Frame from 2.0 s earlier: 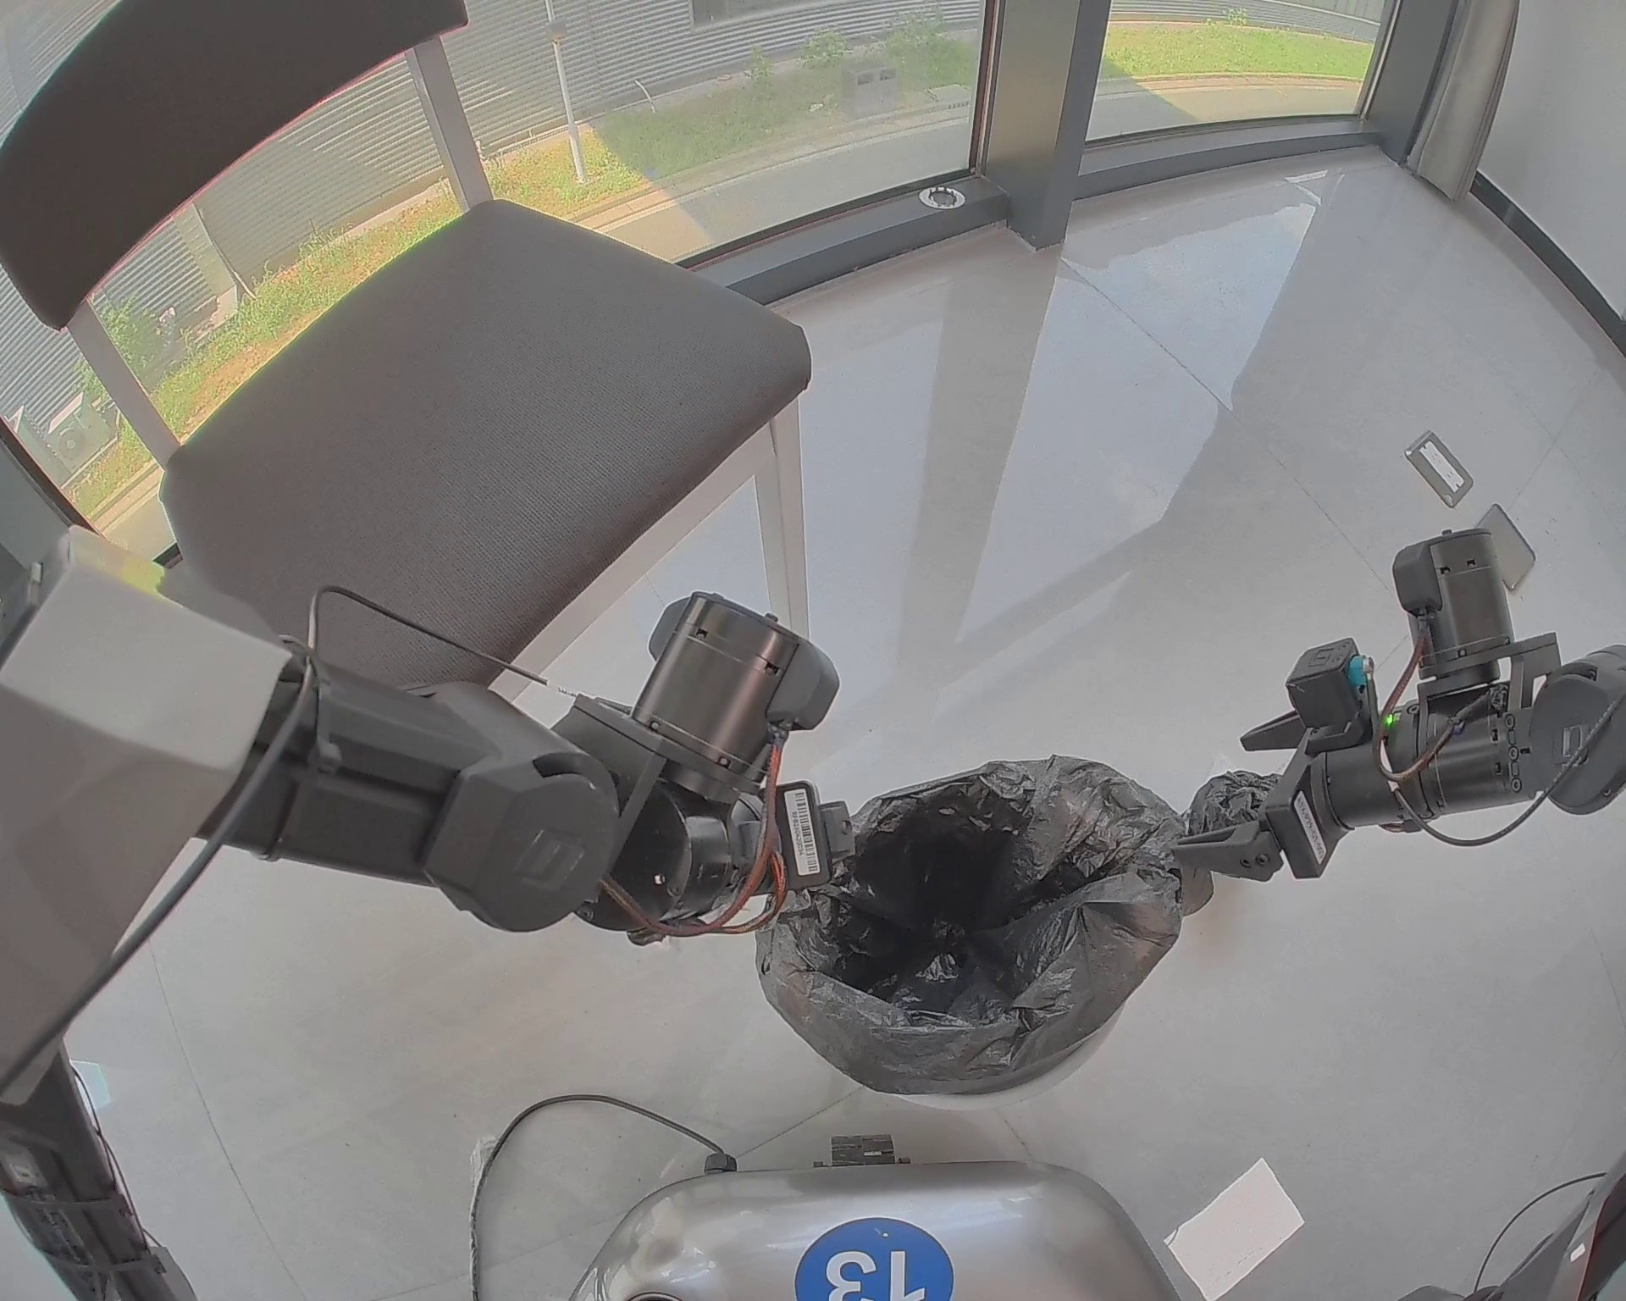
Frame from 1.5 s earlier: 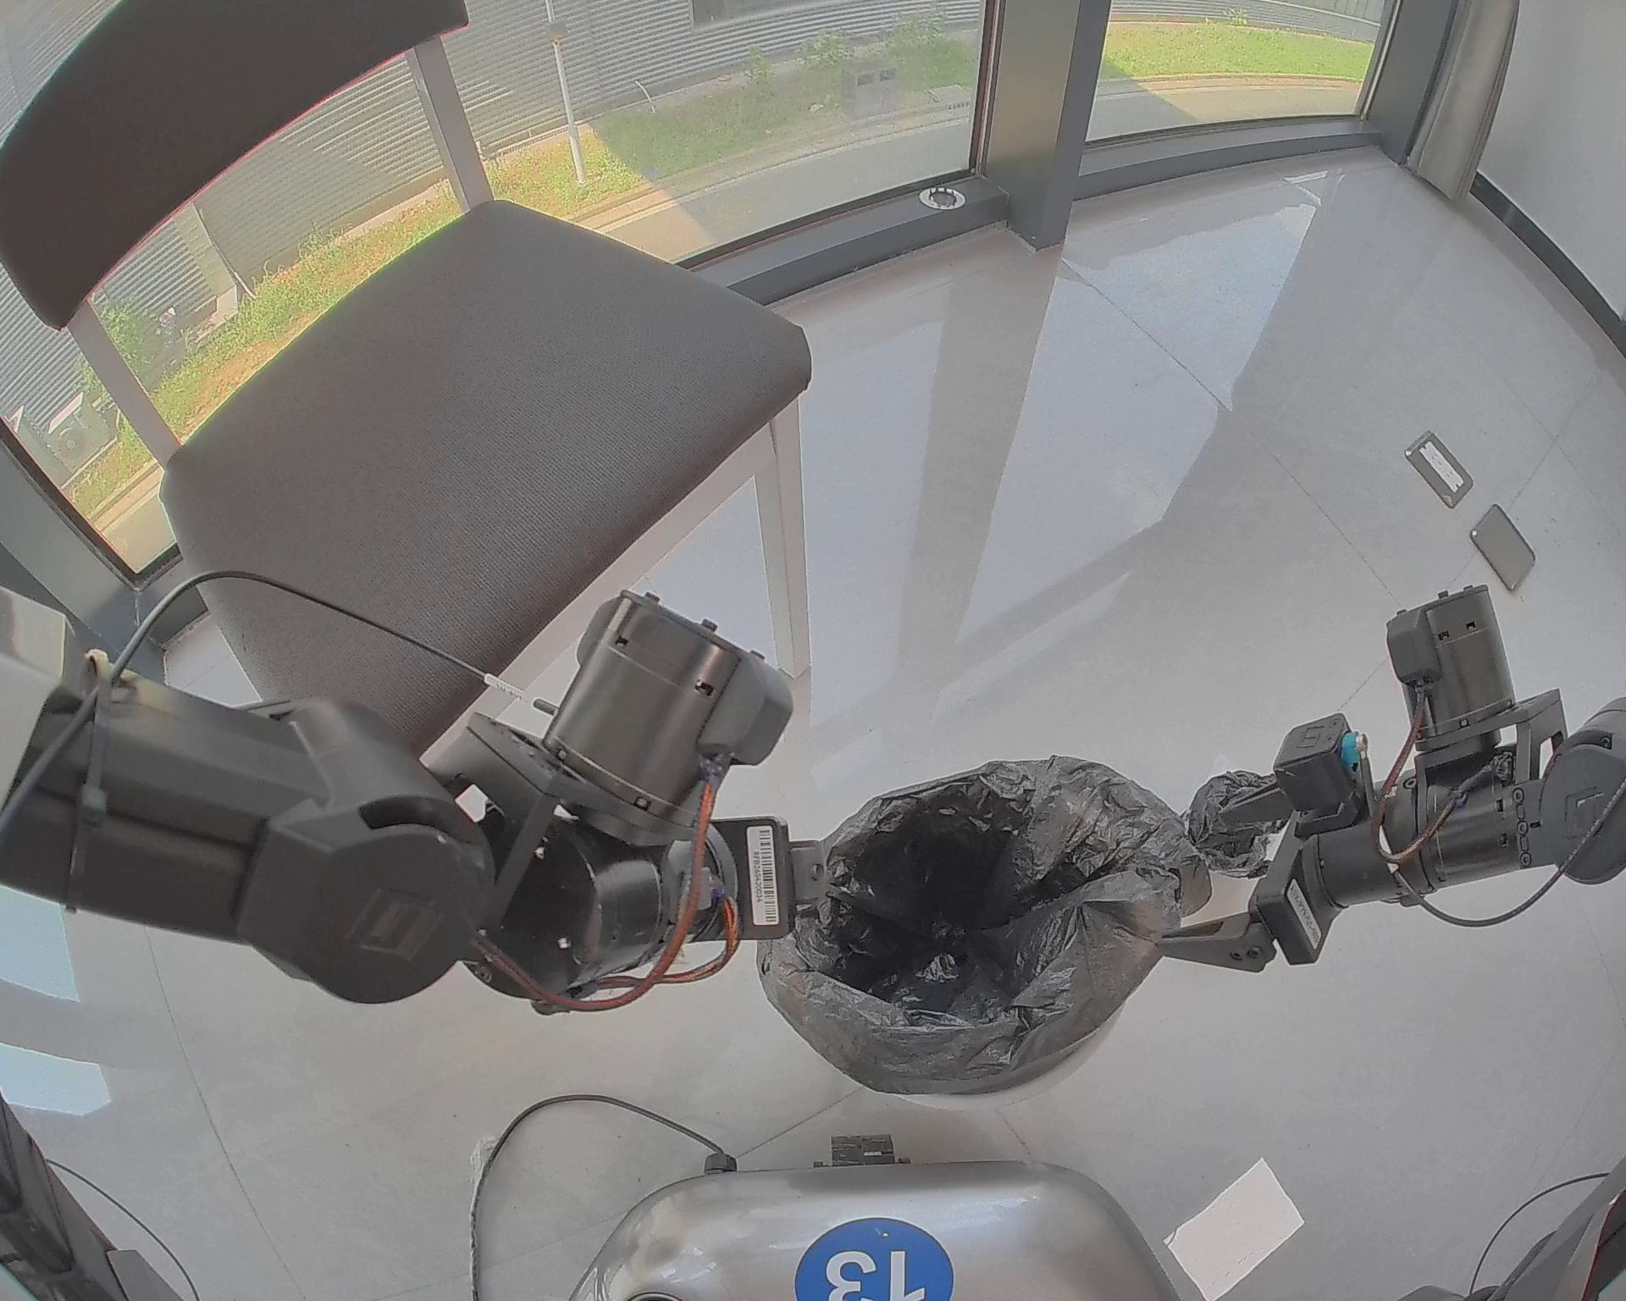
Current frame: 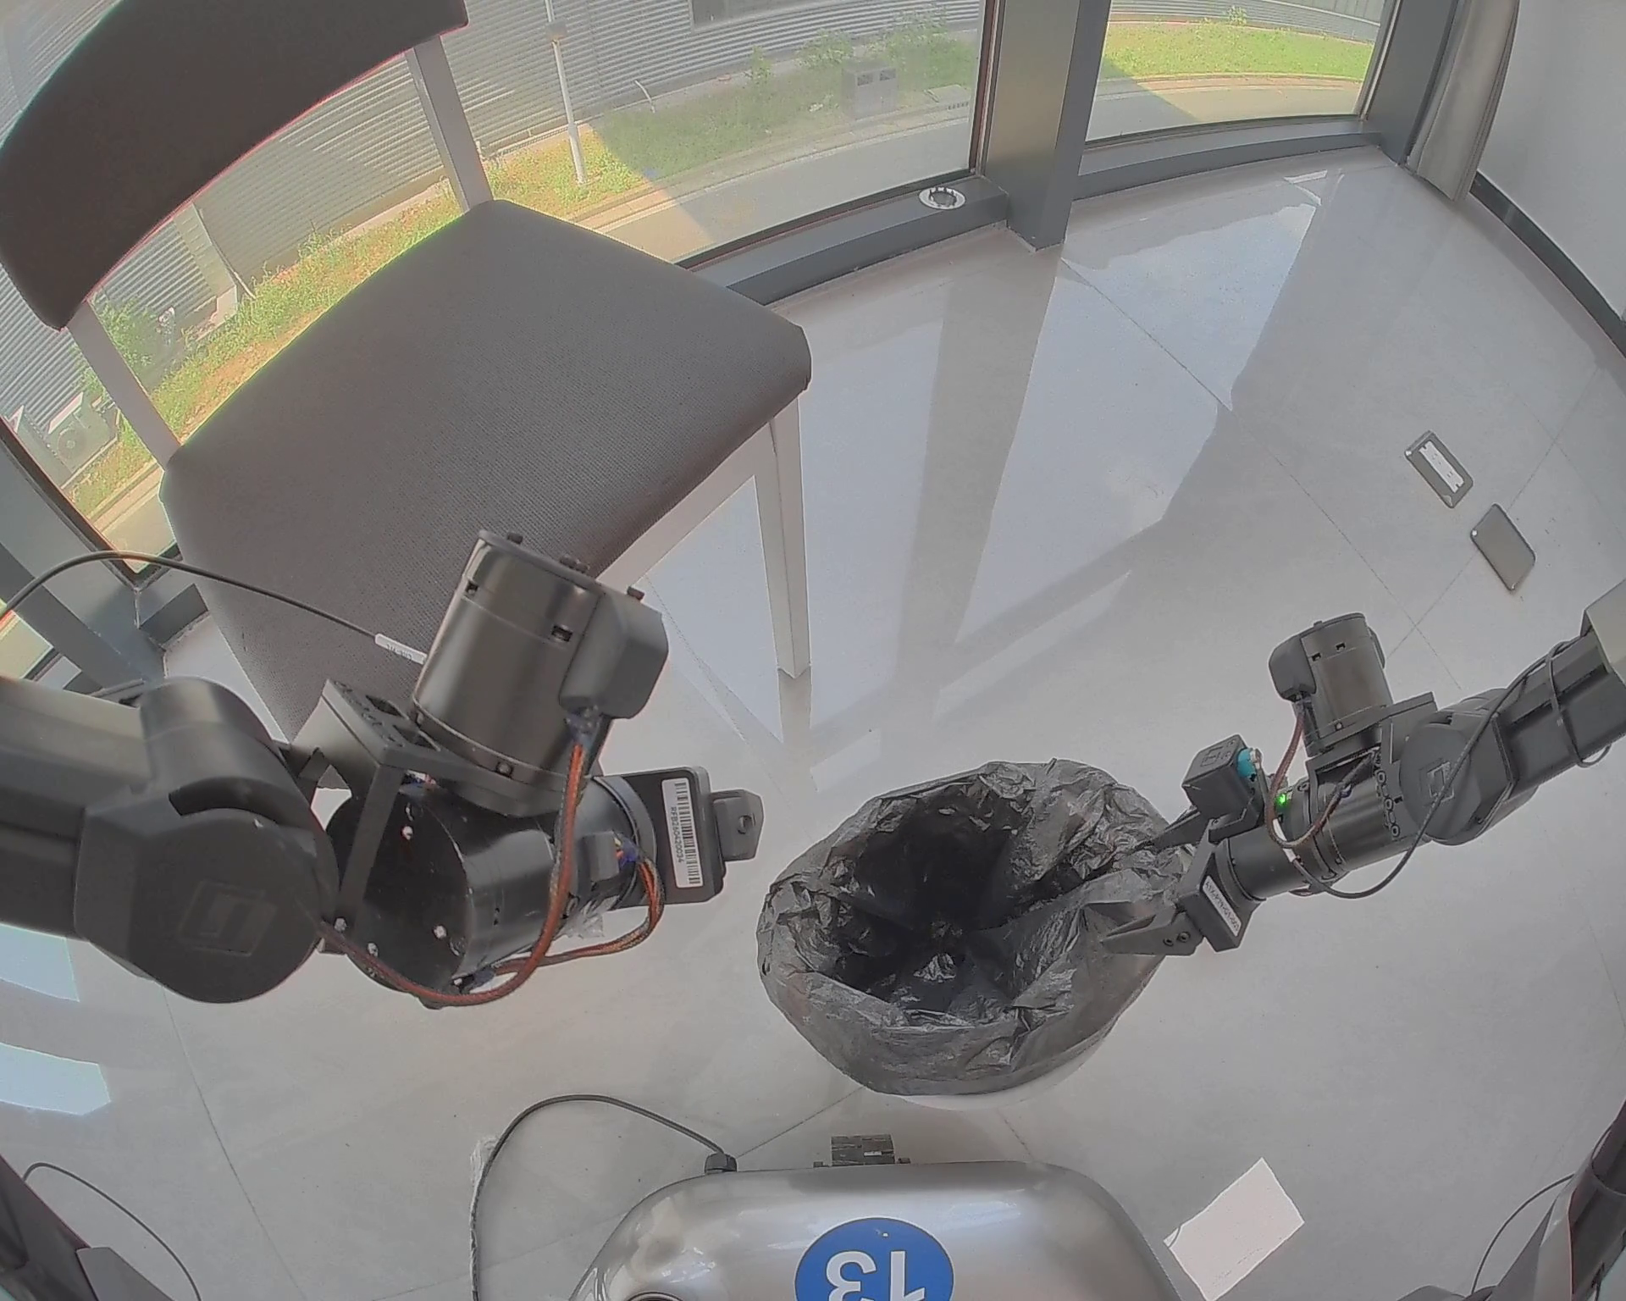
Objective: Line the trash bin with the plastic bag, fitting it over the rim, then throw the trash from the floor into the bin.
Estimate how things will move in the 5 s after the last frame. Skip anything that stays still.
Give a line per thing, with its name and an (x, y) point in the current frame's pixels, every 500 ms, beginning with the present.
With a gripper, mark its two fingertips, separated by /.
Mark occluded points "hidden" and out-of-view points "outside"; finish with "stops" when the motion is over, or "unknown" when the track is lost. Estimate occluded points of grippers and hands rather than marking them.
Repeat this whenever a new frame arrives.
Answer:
crumpled black and white trash: (1235, 823) (1235, 823) (1235, 823) (1235, 823) (1235, 823) (1235, 823) (1234, 826) (1232, 830) (1230, 833) (1251, 827) (1279, 749)
robot's left gripper: (576, 830)/(754, 816) (571, 829)/(749, 814) (560, 820)/(738, 803) (555, 818)/(733, 799) (531, 813)/(711, 798) (470, 806)/(649, 802) (429, 782)/(602, 768) (409, 762)/(575, 738) (410, 766)/(576, 743) (417, 782)/(583, 764) (429, 808)/(594, 801)
robot's right gripper: (1106, 938)/(1158, 846) (1135, 904)/(1138, 900) (1175, 963)/(1178, 959) (1204, 950)/(1229, 905) (1246, 829)/(1310, 746) (1260, 781)/(1323, 717) (1239, 772)/(1300, 716) (1221, 815)/(1280, 763) (1247, 815)/(1259, 804) (1276, 800)/(1279, 797) (1314, 733)/(1316, 730)

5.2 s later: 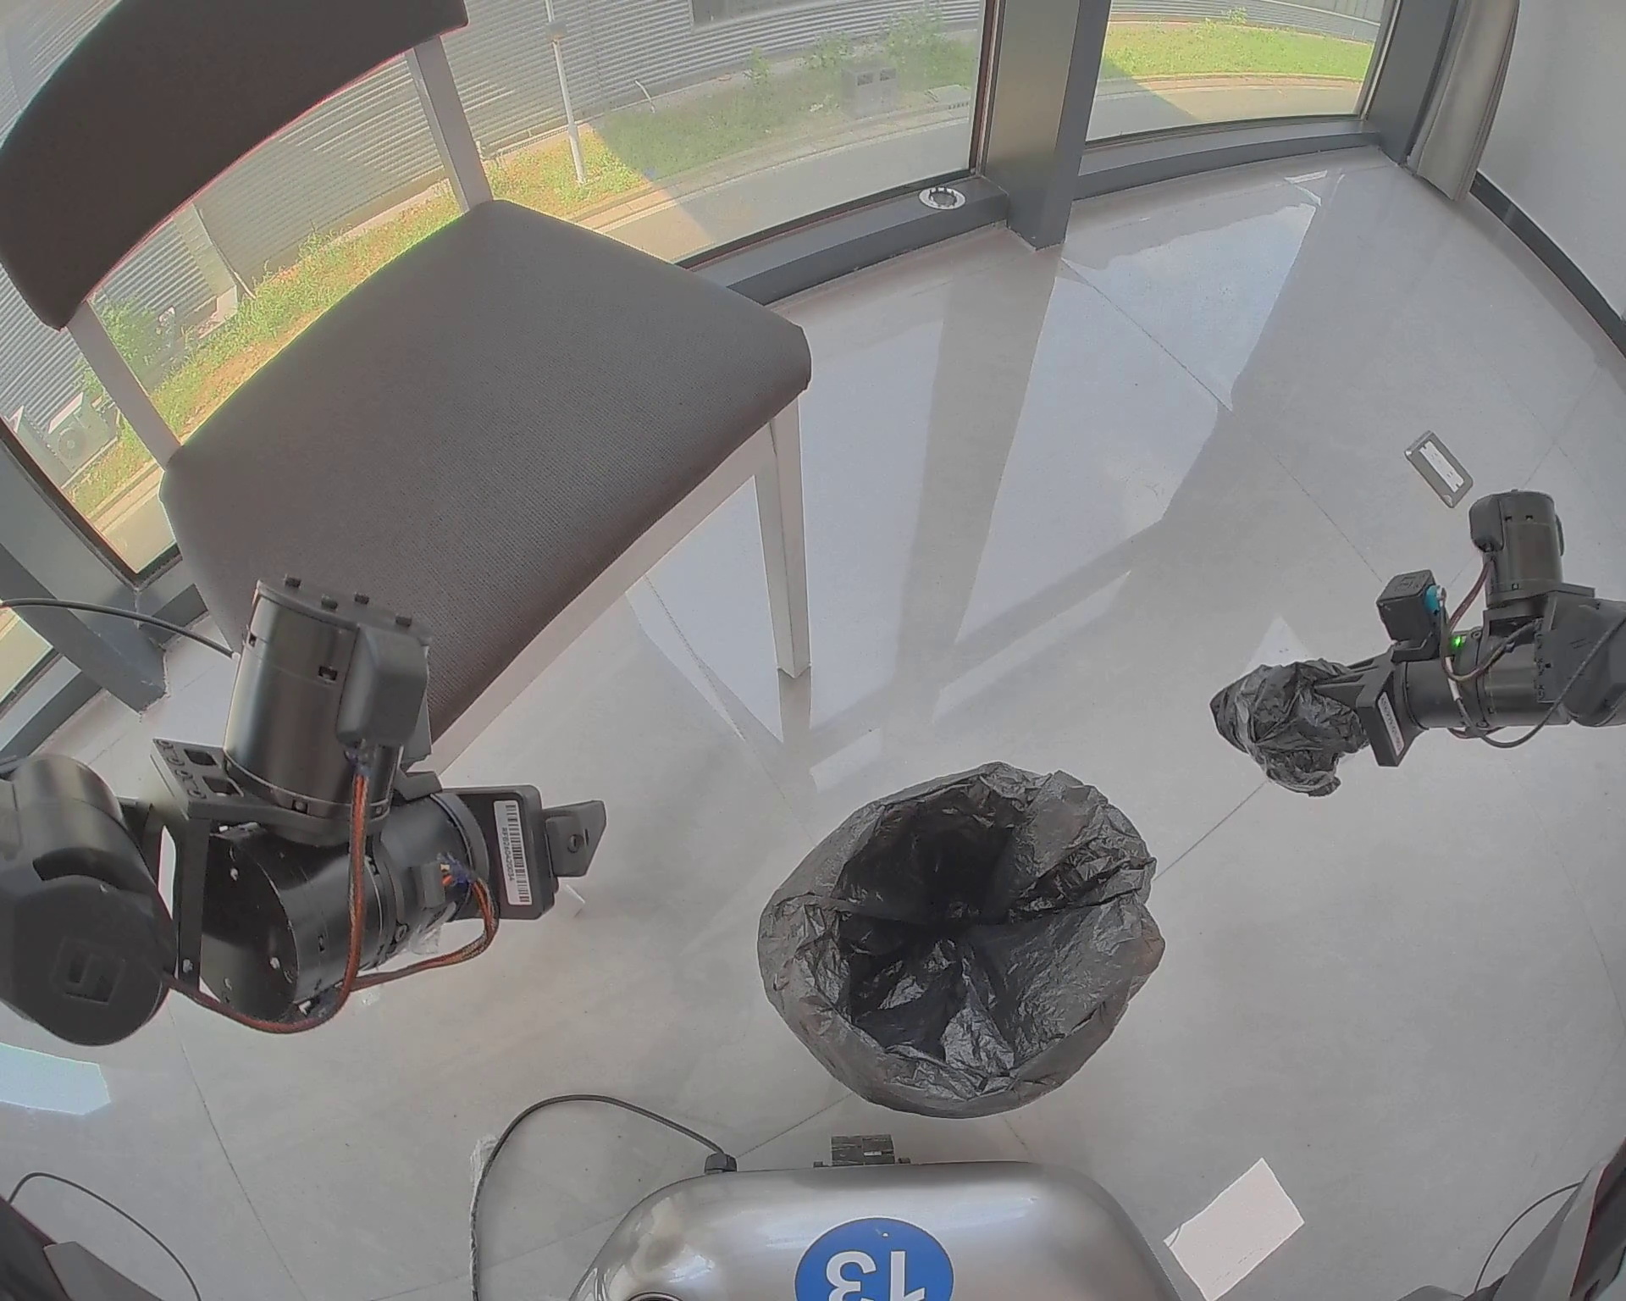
crumpled black and white trash: (1291, 717) (1204, 780) (1120, 902) (1042, 917) (953, 955) (935, 961) stops
robot's left gripper: (433, 820)/(598, 818) (435, 834)/(599, 836) (439, 829)/(603, 832) (442, 818)/(606, 819) (439, 815)/(603, 815) (437, 821)/(600, 821) (440, 777)/(607, 790) (453, 741)/(624, 757) (332, 627)/(495, 615) (105, 615)/(239, 582) outside
robot's right gripper: (1319, 691)/(1322, 687) (1249, 750)/(1251, 743) (1163, 871)/(1165, 863) (1085, 900)/(1087, 893) (1052, 946)/(1072, 881) (1035, 984)/(1082, 835) (1136, 848)/(1209, 713) (1313, 748)/(1413, 640) (1497, 712)/(1602, 626) outside outside

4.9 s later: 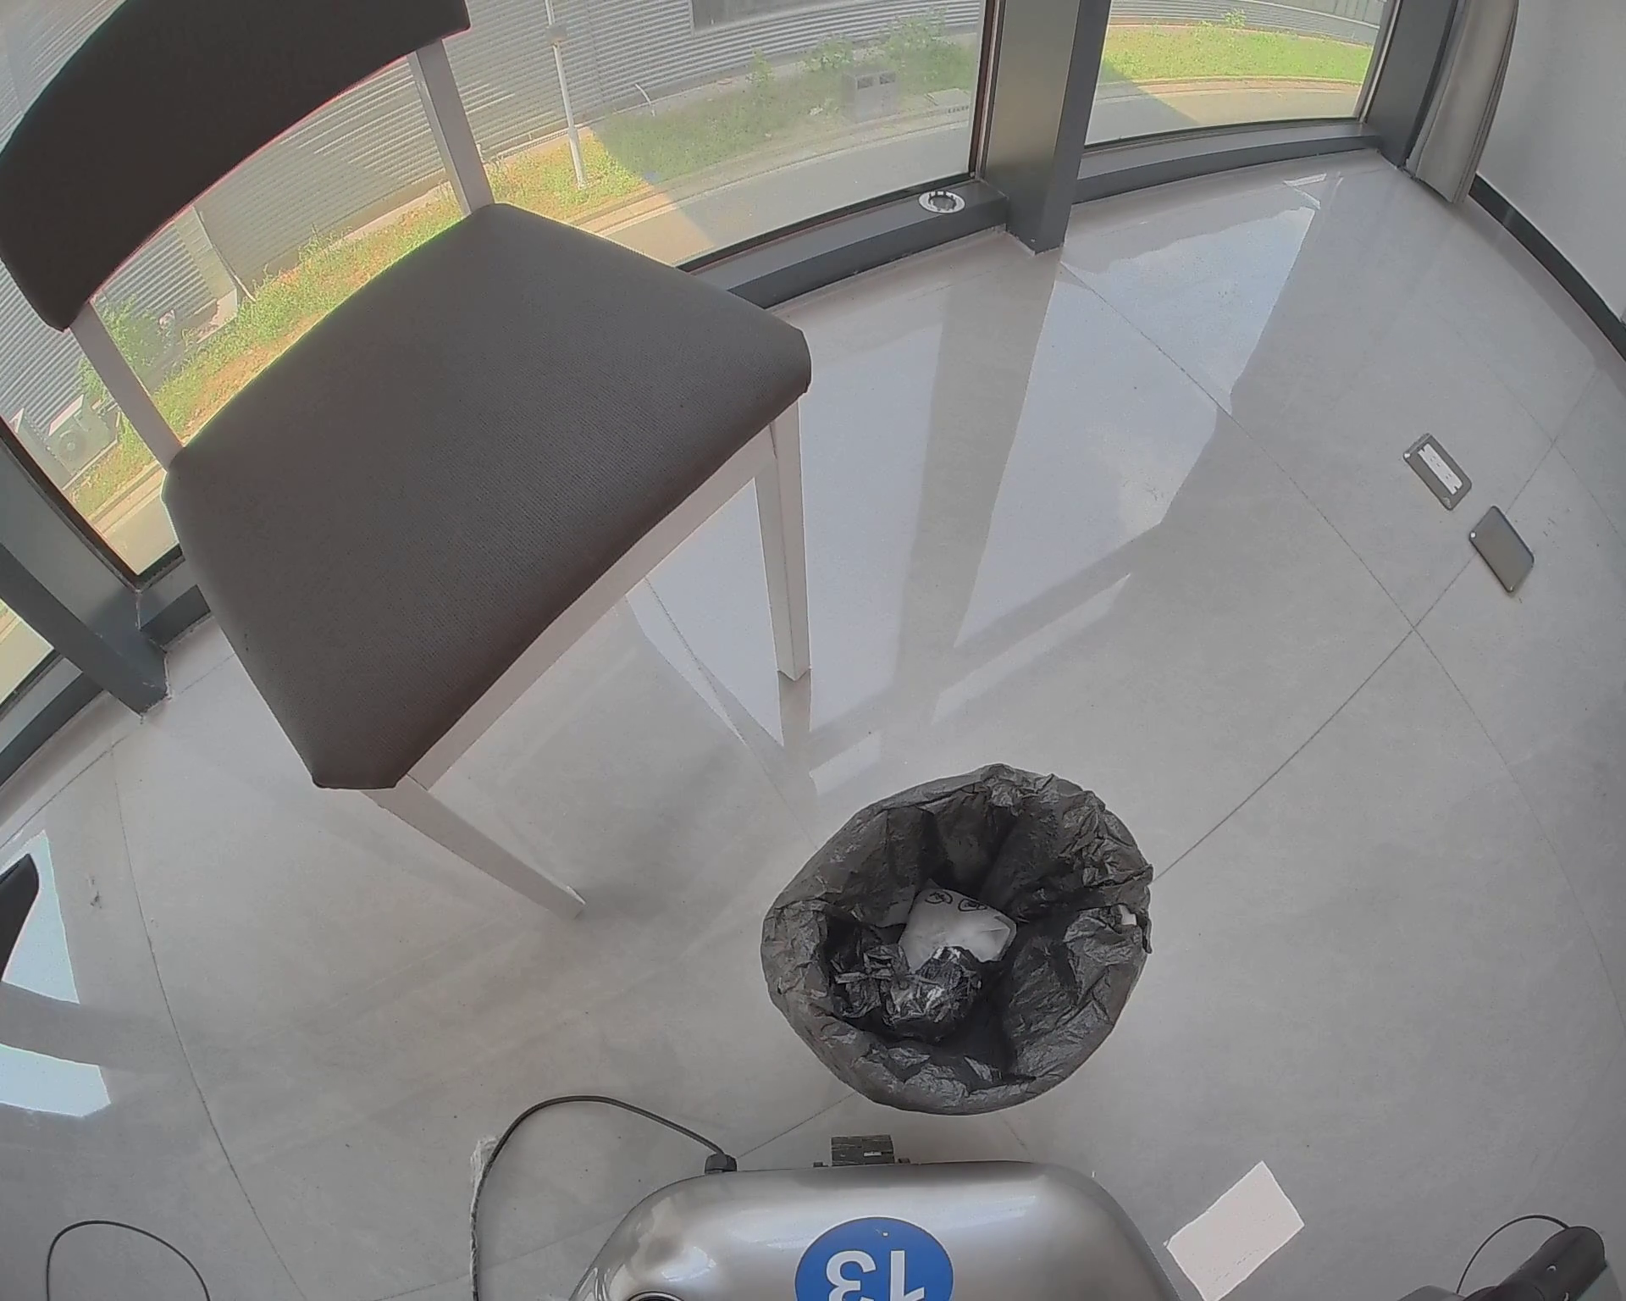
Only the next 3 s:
robot's left gripper: outside/(33, 876) outside outside/(5, 1158) (30, 1058)/(142, 1119) (97, 1101)/(218, 1168) stops
robot's right gripper: outside (1611, 1067)/outside (1562, 1064)/outside (1554, 1071)/outside (1513, 1120)/(1609, 1023) (1529, 1098)/(1612, 1031) (1525, 1102)/(1609, 1033)

